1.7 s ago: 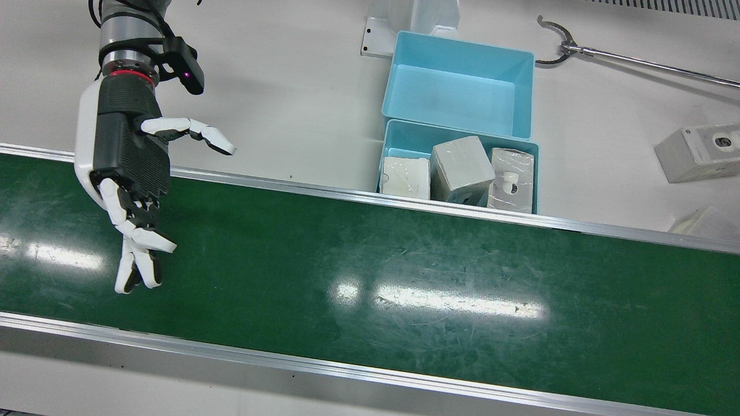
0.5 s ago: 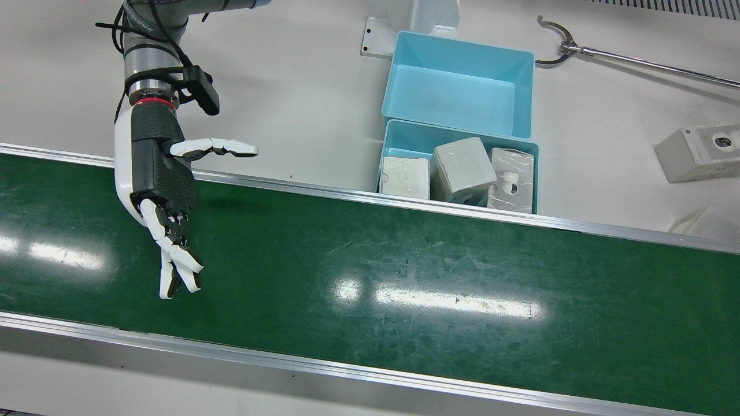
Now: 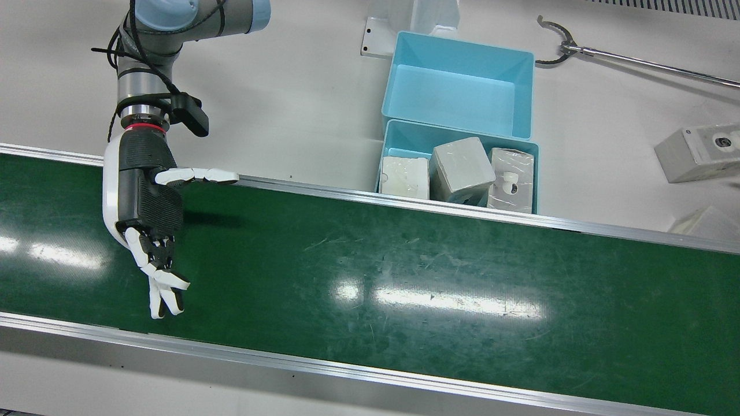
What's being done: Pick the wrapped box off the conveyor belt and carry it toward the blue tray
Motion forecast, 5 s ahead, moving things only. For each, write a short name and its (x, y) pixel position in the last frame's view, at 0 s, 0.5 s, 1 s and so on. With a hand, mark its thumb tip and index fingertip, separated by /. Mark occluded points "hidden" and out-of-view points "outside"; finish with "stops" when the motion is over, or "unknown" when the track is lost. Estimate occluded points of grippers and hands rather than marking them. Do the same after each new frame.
white plastic-wrapped box: (708, 153) hidden hidden hidden hidden hidden hidden (734, 326) (721, 322) (708, 317) (692, 312)
five-fingered robot hand: (238, 178)/(188, 285) (240, 180)/(188, 291) (240, 178)/(187, 292) (240, 176)/(186, 293) (239, 175)/(185, 293) (236, 172)/(182, 294) (234, 168)/(179, 295) (231, 164)/(176, 296) (230, 167)/(177, 294) stops

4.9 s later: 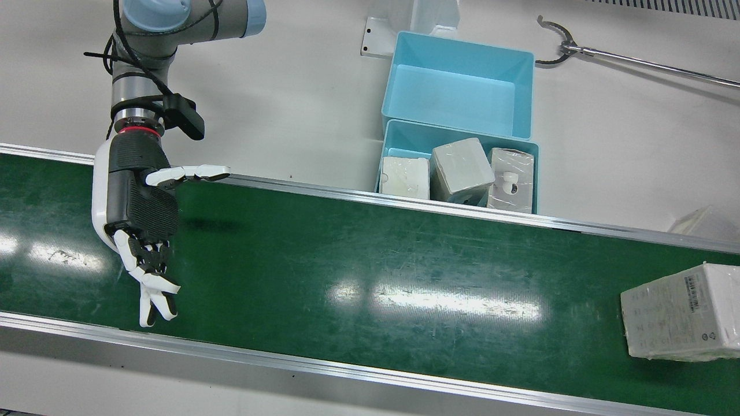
white plastic-wrapped box: (698, 313) (675, 309) (652, 304) (620, 299) (591, 295) (563, 291) (532, 287) (502, 283) (472, 279) (442, 275) (412, 271)
five-fingered robot hand: (229, 172)/(178, 290) (230, 172)/(180, 289) (231, 172)/(181, 288) (234, 175)/(182, 289) (233, 180)/(181, 291) (231, 186)/(178, 295) (233, 187)/(182, 297) (237, 187)/(189, 299) (241, 187)/(193, 301) stops

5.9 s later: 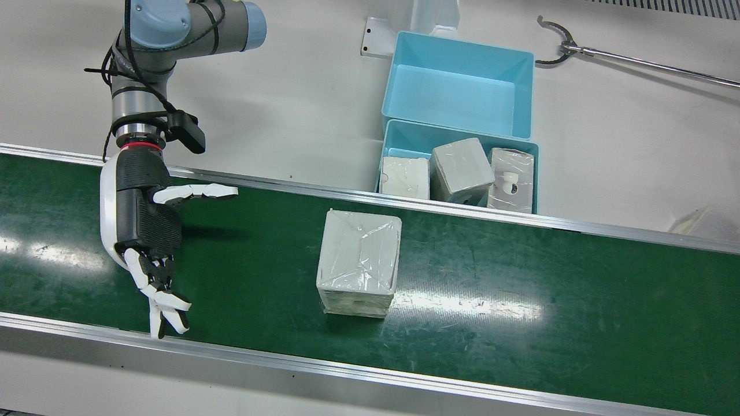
white plastic-wrapped box: (358, 263) (328, 259) (297, 255) (268, 251) (240, 246) (237, 245) (288, 221) (386, 177) (485, 132) (541, 122) (553, 148)
five-fingered robot hand: (237, 191)/(190, 306) (239, 192)/(191, 307) (240, 193)/(193, 308) (245, 193)/(199, 309) (251, 194)/(208, 310) (244, 202)/(238, 296) (287, 185)/(305, 263) (375, 146)/(402, 214) (462, 107)/(499, 166) (515, 84)/(554, 150) (533, 76)/(566, 168)

